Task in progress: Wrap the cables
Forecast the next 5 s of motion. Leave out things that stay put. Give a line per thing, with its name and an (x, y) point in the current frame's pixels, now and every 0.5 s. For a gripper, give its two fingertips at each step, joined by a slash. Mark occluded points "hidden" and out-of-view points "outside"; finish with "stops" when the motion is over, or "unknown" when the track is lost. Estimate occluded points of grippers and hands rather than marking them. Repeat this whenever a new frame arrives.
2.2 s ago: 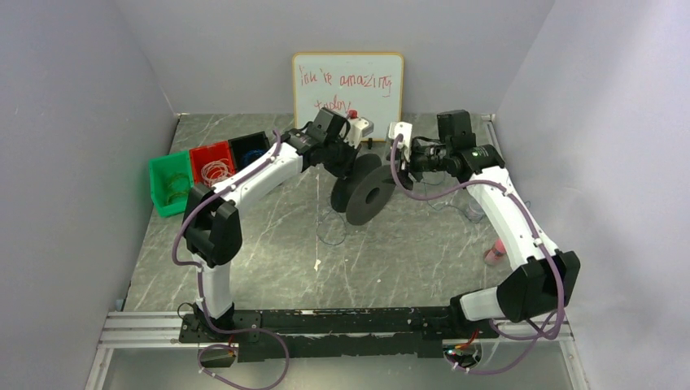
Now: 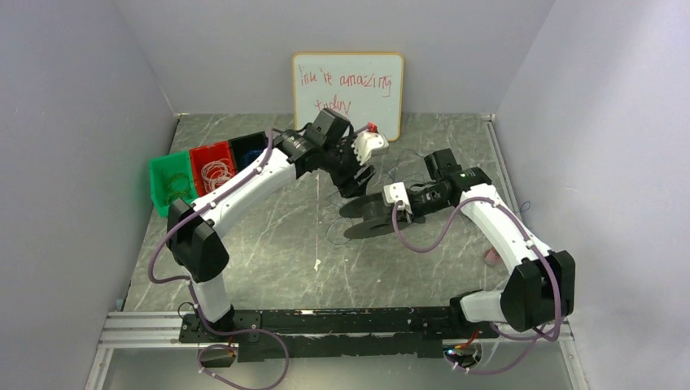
black spool: (370, 217) (373, 216) (375, 215) (378, 214) (381, 213) (384, 212) (387, 212) (388, 210) stops
robot's left gripper: (355, 175)/(364, 194) (355, 188)/(363, 206) (352, 193)/(359, 209) (355, 193)/(361, 206) (355, 196)/(360, 207) (358, 204)/(358, 205) (357, 200)/(362, 211) (353, 193)/(364, 214) (362, 184)/(372, 209) (360, 197)/(368, 220) (362, 204)/(367, 217)
robot's right gripper: (386, 221)/(386, 221) (389, 218)/(389, 218) (390, 217)/(390, 217) (391, 217)/(391, 217) (391, 218)/(391, 218) (392, 217)/(392, 217) (395, 216)/(395, 216) (400, 221)/(400, 221) stops

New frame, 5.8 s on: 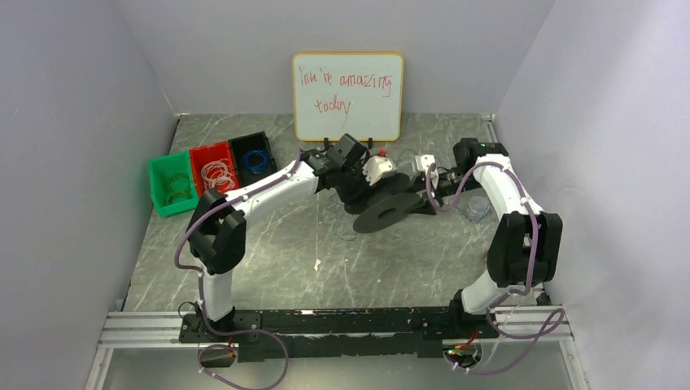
black spool: (384, 204) (358, 170) (334, 140) (336, 134) (336, 127) (341, 126) (352, 127) (357, 121) (351, 115) (343, 118) (333, 142)
thin blue cable: (409, 186) (405, 182) (401, 179) (402, 179) (401, 180) (396, 181) (395, 179) (395, 177) (400, 177) (414, 181) (437, 185)
robot's left gripper: (359, 201)/(359, 201) (353, 158)/(354, 158) (316, 145)/(317, 145) (319, 146)/(319, 146) (322, 150)/(323, 150) (325, 142)/(326, 143) (327, 136)/(327, 136) (330, 135)/(331, 136) (328, 133)/(328, 133) (313, 129)/(314, 130) (309, 155)/(309, 155)
robot's right gripper: (405, 212)/(402, 197) (413, 170)/(423, 145) (404, 187)/(417, 163) (398, 194)/(408, 169) (382, 204)/(388, 177) (367, 207)/(370, 178) (357, 208)/(357, 180) (349, 212)/(347, 190) (346, 211)/(345, 203) (378, 184)/(378, 184) (409, 140)/(409, 140)

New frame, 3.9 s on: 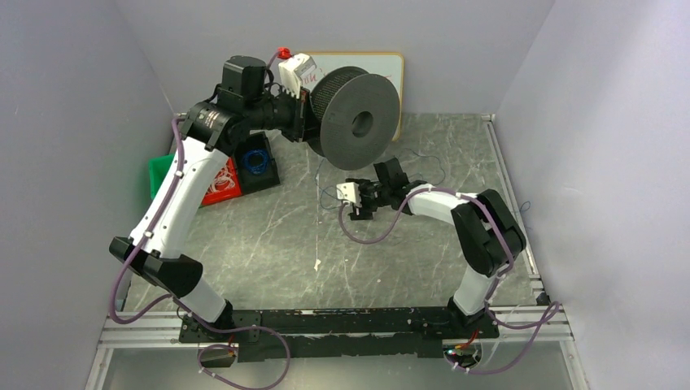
black spool: (353, 116) (345, 112) (335, 134) (328, 165) (328, 184) (314, 172) (311, 142) (304, 116) (302, 124) (300, 133) (304, 145)
thin blue cable: (397, 177) (407, 178) (433, 188) (446, 175) (443, 171) (412, 192) (399, 206) (392, 214) (402, 210) (412, 206) (419, 203)
robot's left gripper: (328, 132)/(328, 133) (319, 129)/(320, 129) (310, 147)/(310, 147) (305, 173)/(305, 173) (307, 186)/(307, 186) (295, 178)/(295, 178) (289, 147)/(289, 147) (280, 122)/(280, 122) (275, 120)/(275, 120) (275, 139)/(275, 139) (275, 159)/(276, 159)
robot's right gripper: (347, 214)/(345, 195) (357, 197)/(357, 197) (405, 151)/(405, 151) (436, 123)/(436, 123) (415, 112)/(415, 112) (356, 143)/(356, 143) (333, 182)/(333, 182) (328, 200)/(328, 200) (332, 202)/(332, 202) (353, 188)/(353, 188) (372, 174)/(372, 174)

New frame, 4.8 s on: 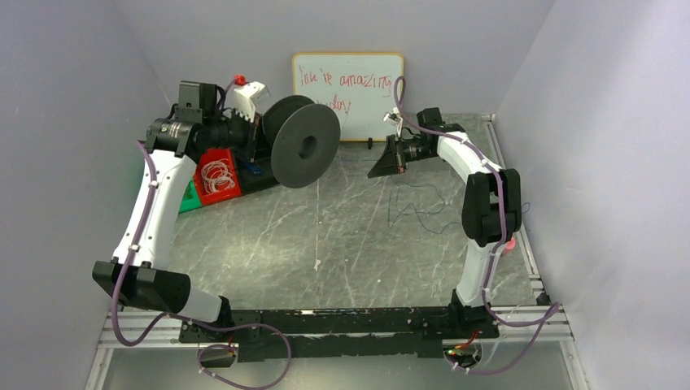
black spool: (300, 140) (312, 153) (322, 159) (327, 151) (318, 139) (303, 120) (285, 98) (266, 75) (277, 97) (296, 133) (317, 164)
thin blue cable: (418, 204) (421, 202) (423, 201) (422, 202) (415, 204) (406, 207) (398, 210) (404, 213) (409, 212) (416, 208) (422, 204)
robot's left gripper: (274, 153)/(274, 153) (286, 176)/(286, 177) (292, 165)/(292, 165) (294, 161)/(294, 161) (297, 164)/(297, 164) (297, 157)/(297, 157) (274, 129)/(275, 129) (260, 111)/(260, 110) (263, 135)/(264, 135) (274, 158)/(274, 158) (288, 185)/(288, 185)
robot's right gripper: (369, 175)/(369, 175) (376, 167)/(376, 167) (380, 155)/(380, 155) (356, 164)/(356, 164) (337, 179)/(337, 179) (326, 191)/(326, 191) (327, 204)/(327, 204) (347, 200)/(347, 200) (363, 185)/(363, 185) (374, 167)/(374, 167) (385, 144)/(385, 144)

